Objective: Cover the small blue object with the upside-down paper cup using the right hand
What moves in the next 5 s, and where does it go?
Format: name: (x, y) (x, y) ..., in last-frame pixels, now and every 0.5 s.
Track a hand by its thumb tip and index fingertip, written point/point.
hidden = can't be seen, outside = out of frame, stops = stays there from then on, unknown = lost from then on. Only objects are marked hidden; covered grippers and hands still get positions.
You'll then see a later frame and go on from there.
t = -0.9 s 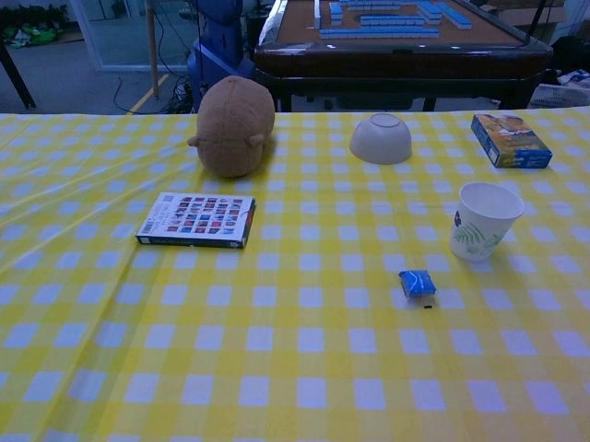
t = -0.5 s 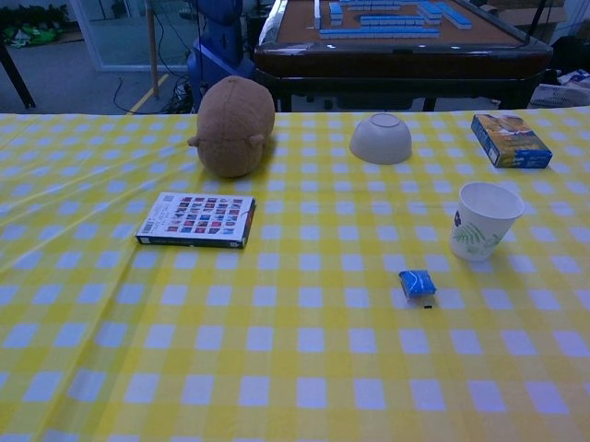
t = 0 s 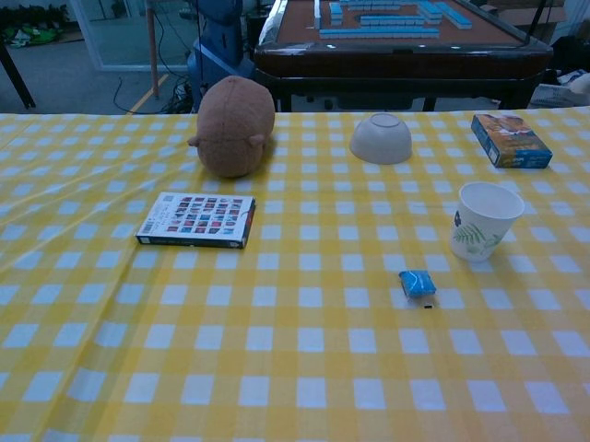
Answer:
white paper cup with leaf print: (484, 221) (484, 221) (484, 221) (484, 221) (484, 221) (487, 222) (483, 217) (467, 207) (480, 218) (464, 205) (463, 204)
right robot hand: (588, 180)/(570, 87) (588, 207)/(497, 121) (588, 206)/(504, 112) (575, 215)/(485, 128) (527, 229)/(461, 165) (500, 233)/(468, 190) (487, 225)/(482, 191) (481, 204)/(478, 163) (509, 196)/(482, 126) (534, 191)/(484, 128) (494, 200)/(445, 149)

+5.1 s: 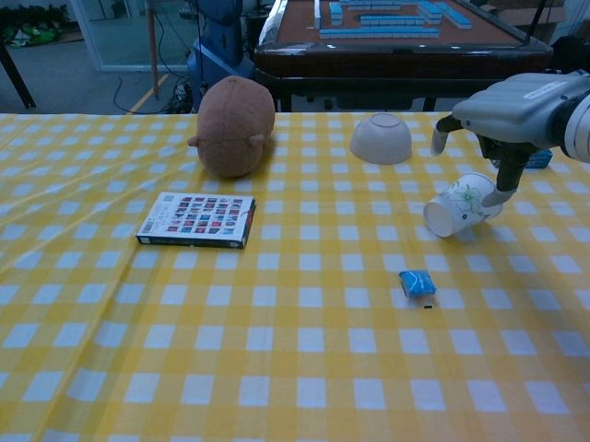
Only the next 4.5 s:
white paper cup with leaf print: (464, 204) (462, 203) (462, 203) (457, 201) (443, 193) (428, 206) (422, 238) (418, 262) (418, 268) (422, 270)
right robot hand: (483, 203)/(435, 154) (483, 219)/(440, 180) (472, 225)/(435, 192) (454, 220)/(430, 190) (439, 202)/(423, 165) (437, 205)/(423, 162) (439, 233)/(427, 190) (435, 258)/(421, 216) (444, 262)/(420, 206) (458, 255)/(421, 181)

